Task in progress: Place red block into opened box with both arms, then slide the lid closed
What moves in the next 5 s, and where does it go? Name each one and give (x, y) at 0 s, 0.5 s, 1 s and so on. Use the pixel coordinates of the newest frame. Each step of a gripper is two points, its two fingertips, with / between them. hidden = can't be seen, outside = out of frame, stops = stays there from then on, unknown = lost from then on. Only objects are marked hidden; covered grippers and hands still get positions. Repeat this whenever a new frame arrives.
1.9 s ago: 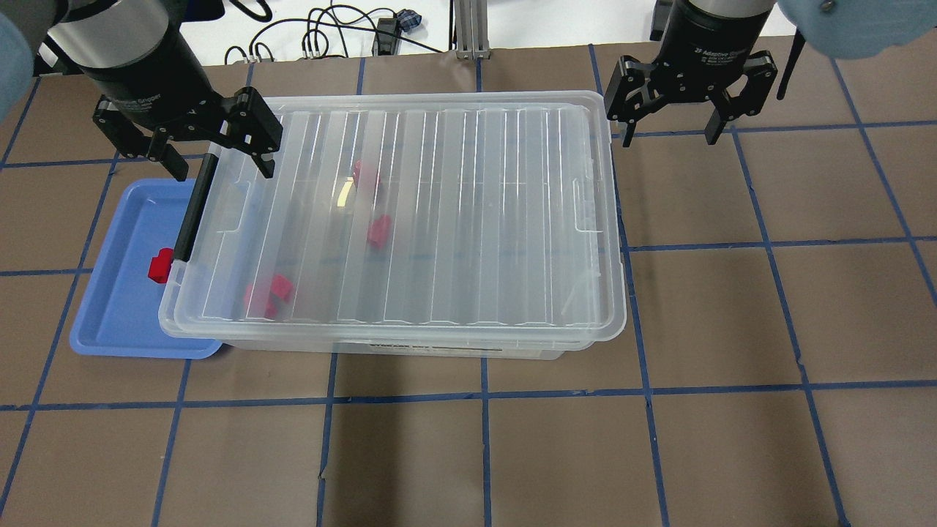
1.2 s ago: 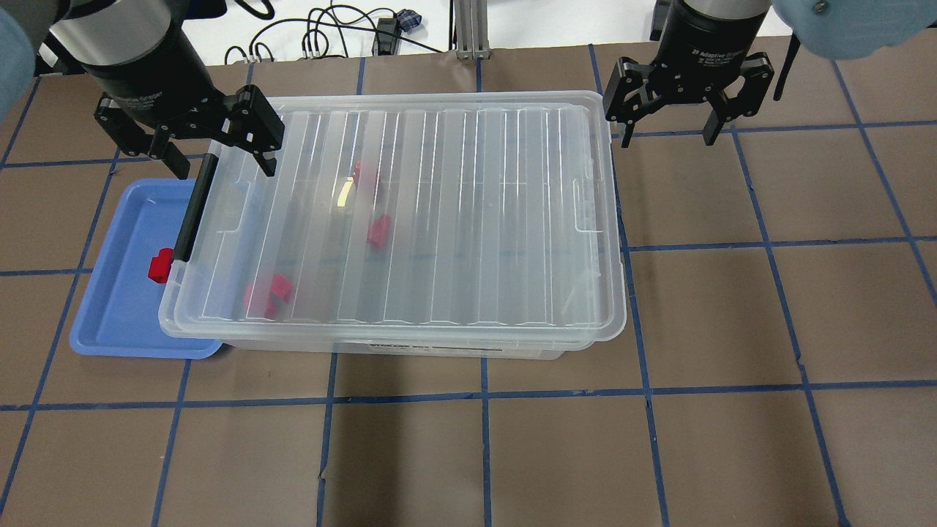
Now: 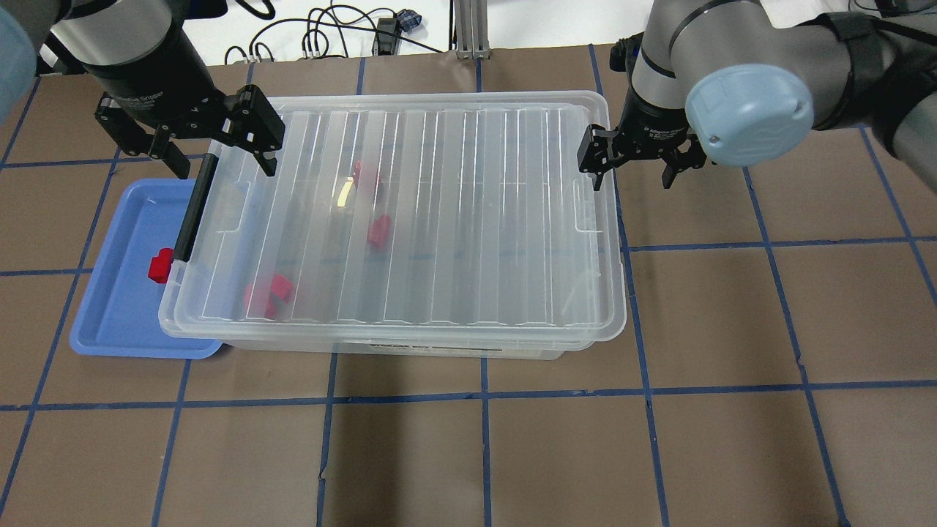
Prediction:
clear plastic lid: (404, 212) (405, 212) (448, 210) (490, 209) (521, 210) (547, 211) (561, 212) stops
robot's left gripper: (190, 172)/(270, 169) (189, 173)/(269, 169) (178, 178)/(259, 173) (168, 171)/(248, 166) (119, 183)/(193, 177) (59, 223)/(122, 215) (58, 239)/(112, 237) (87, 252)/(137, 251) (121, 269)/(167, 268) (135, 269)/(178, 268) (142, 271)/(181, 270)
robot's right gripper: (599, 184)/(663, 183) (601, 203)/(663, 201) (639, 202)/(703, 197) (691, 196)/(758, 192) (716, 195)/(785, 194) (745, 195)/(816, 198) (763, 193)/(835, 198) (734, 162)/(807, 167) (659, 142)/(737, 154) (638, 171)/(718, 187) (635, 175)/(715, 191)

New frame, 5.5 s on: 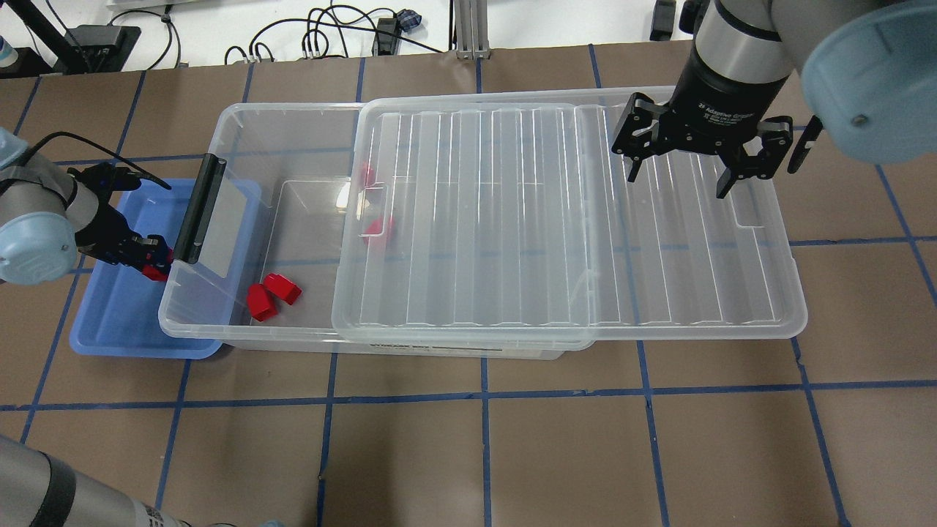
clear plastic lid: (562, 212) (562, 212) (562, 212) (562, 212) (562, 212) (562, 212) (562, 212) (562, 212) (555, 212) (526, 213) (496, 213)
red block: (158, 265) (179, 241) (199, 217) (235, 212) (280, 227) (283, 248) (287, 256) (293, 254) (297, 249) stops
robot's left gripper: (150, 268)/(167, 268) (99, 224)/(119, 223) (146, 198)/(169, 195) (242, 217)/(263, 215) (272, 227)/(293, 226) (274, 248)/(294, 246) (280, 259)/(299, 258) (285, 255)/(304, 252) (262, 234)/(309, 229) (221, 208)/(282, 202) (157, 194)/(234, 187)
robot's right gripper: (635, 175)/(715, 190) (637, 175)/(717, 190) (662, 170)/(742, 184) (766, 175)/(846, 186) (850, 193)/(923, 202) (826, 220)/(896, 226) (800, 224)/(869, 228) (785, 222)/(852, 225) (781, 222)/(848, 225) (764, 220)/(830, 221) (722, 222)/(787, 220)

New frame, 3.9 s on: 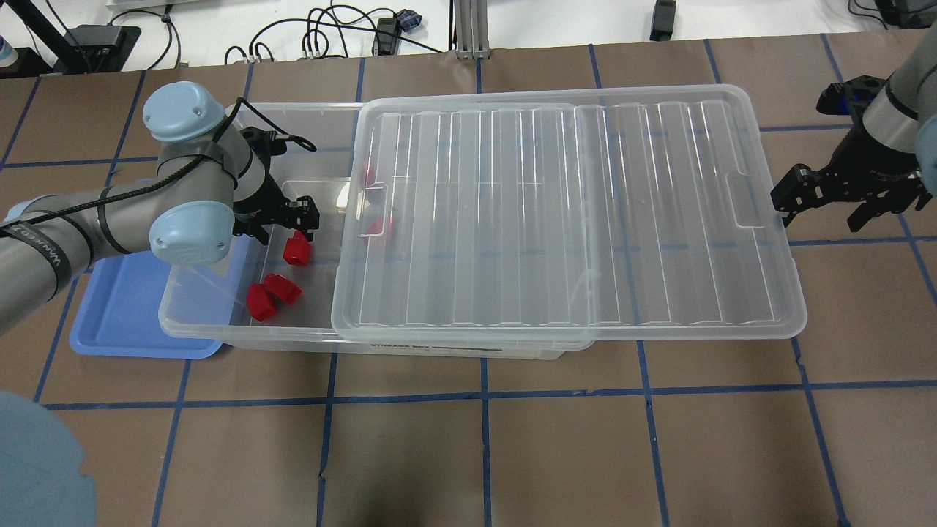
clear plastic lid: (562, 212) (533, 213) (504, 213) (472, 214) (437, 215) (422, 214) stops
robot's left gripper: (271, 240)/(307, 237) (235, 214)/(292, 209) (172, 194)/(245, 187) (148, 204)/(228, 198) (185, 162)/(262, 159) (206, 153)/(283, 151) (207, 158)/(284, 155) (199, 152)/(277, 148) (200, 146)/(278, 144) (204, 152)/(282, 150) (205, 155)/(282, 152)
robot's right gripper: (782, 222)/(849, 225) (769, 221)/(836, 222) (734, 221)/(800, 220) (687, 225)/(750, 221) (649, 226)/(711, 218) (634, 227)/(695, 217) (638, 192)/(704, 184) (610, 156)/(686, 154) (649, 142)/(731, 146) (644, 131)/(726, 138) (646, 127)/(727, 133)

